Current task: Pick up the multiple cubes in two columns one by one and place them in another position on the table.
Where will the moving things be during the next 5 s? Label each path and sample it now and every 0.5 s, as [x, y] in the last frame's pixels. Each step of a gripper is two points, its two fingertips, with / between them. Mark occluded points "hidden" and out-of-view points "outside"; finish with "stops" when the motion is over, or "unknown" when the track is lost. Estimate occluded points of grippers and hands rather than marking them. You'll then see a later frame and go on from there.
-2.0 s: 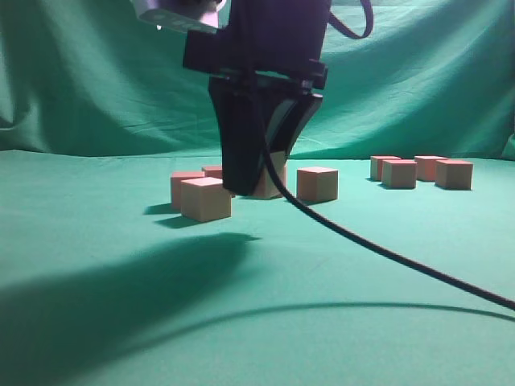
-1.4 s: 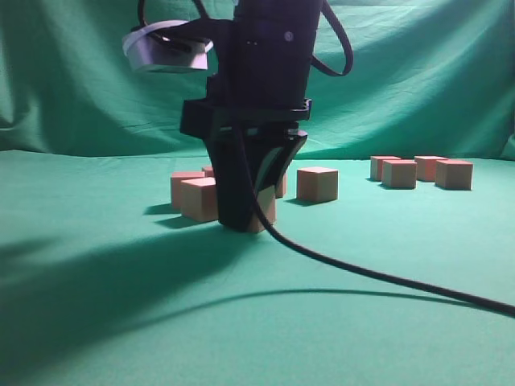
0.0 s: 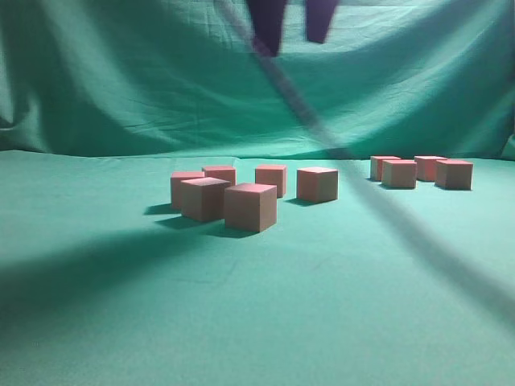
pink cube: [399, 174] [399, 174] [399, 174] [406, 166] [405, 136] [368, 35] [348, 117] [331, 145] [315, 173] [302, 193] [306, 182]
black robot gripper: [267, 55]/[316, 42] [380, 100]/[436, 97] [369, 154]/[422, 156] [380, 159]/[422, 159] [383, 139]/[415, 137] [340, 38]/[380, 32] [308, 122]/[354, 113] [294, 150]/[340, 141] [280, 177]/[325, 169] [269, 196]/[314, 188] [272, 184]/[316, 177]

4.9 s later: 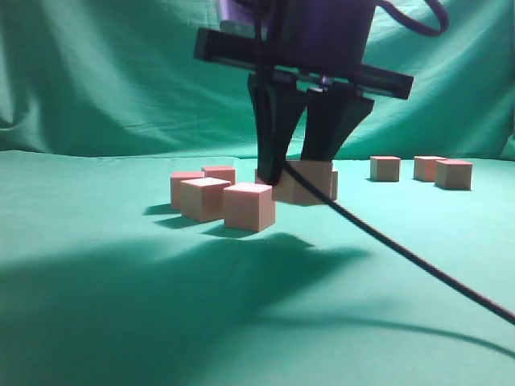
pink cube: [303, 182] [318, 181] [314, 199] [320, 213] [323, 220] stops
pink cube: [454, 175] [454, 175] [454, 175] [454, 175] [454, 175] [454, 175] [454, 175] [454, 175] [454, 174] [447, 133] [405, 9]
black robot gripper: [269, 184]/[313, 177] [283, 183]/[327, 175] [282, 200]/[326, 192] [282, 217]/[336, 209] [293, 216]/[370, 206] outside outside outside [433, 177]/[489, 176] [432, 138]/[463, 135] [387, 12]/[423, 7]

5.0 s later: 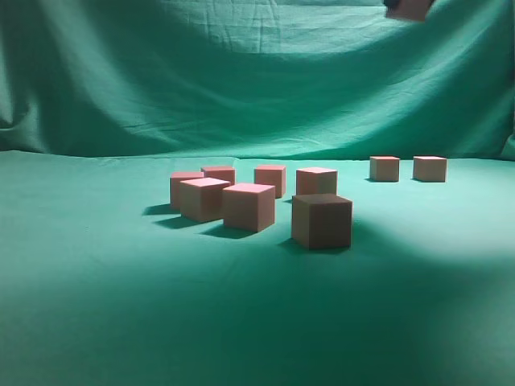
pink cube: [408, 4] [371, 62] [335, 120] [308, 183] [307, 215] [305, 235] [306, 237] [307, 239] [307, 242] stops
black robot gripper: [390, 7]/[426, 2] [349, 68]/[390, 60] [309, 129]/[354, 118] [279, 195]/[327, 181] [281, 229]/[325, 212] [282, 250]/[324, 231] [282, 253]/[325, 233] [280, 256]/[326, 235] [277, 258]/[327, 237] [275, 261]/[328, 238] outside

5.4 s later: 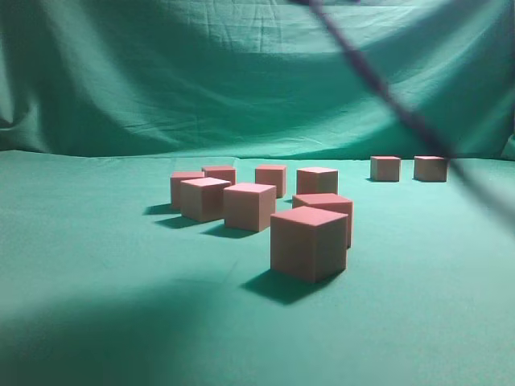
pink cube: [385, 168] [385, 168] [385, 168] [385, 168] [385, 166] [381, 83] hidden [241, 98] [188, 205] [200, 234] [208, 241]
black robot gripper: outside [417, 26]/[463, 24] [374, 128]/[410, 128] [366, 154]/[399, 155] [371, 170]/[398, 166] [366, 86]/[394, 82] outside [152, 182]/[200, 164] [164, 221]/[205, 198] [179, 253]/[214, 227] [184, 262]/[222, 233]

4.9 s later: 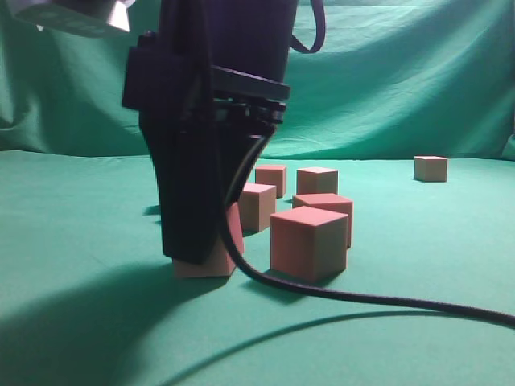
pink cube: [430, 168] [430, 168] [430, 168] [430, 168] [430, 168] [430, 168] [430, 168] [435, 160] [414, 28] hidden hidden
black robot gripper: [188, 260]/[221, 232] [167, 277]/[225, 233] [97, 68]/[188, 82] [266, 46]/[324, 49] [429, 72]/[484, 65] [412, 125]/[471, 124] [408, 166]/[462, 166] [421, 169]/[448, 167] [399, 37]/[429, 33] outside outside

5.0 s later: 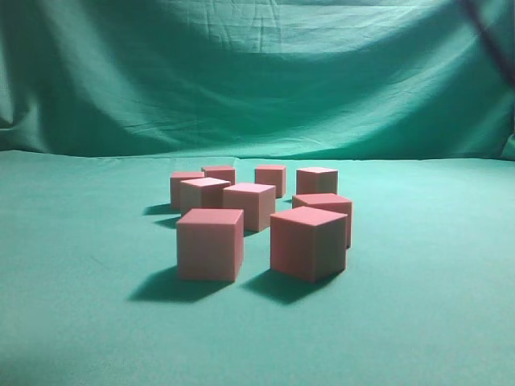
pink cube: hidden [122, 125] [115, 183] [118, 207] [122, 231] [122, 237] stops
black robot gripper: outside [89, 146]/[161, 141] [82, 211]/[145, 203] [72, 238]/[161, 221] [63, 265]/[178, 239] outside outside outside outside outside outside

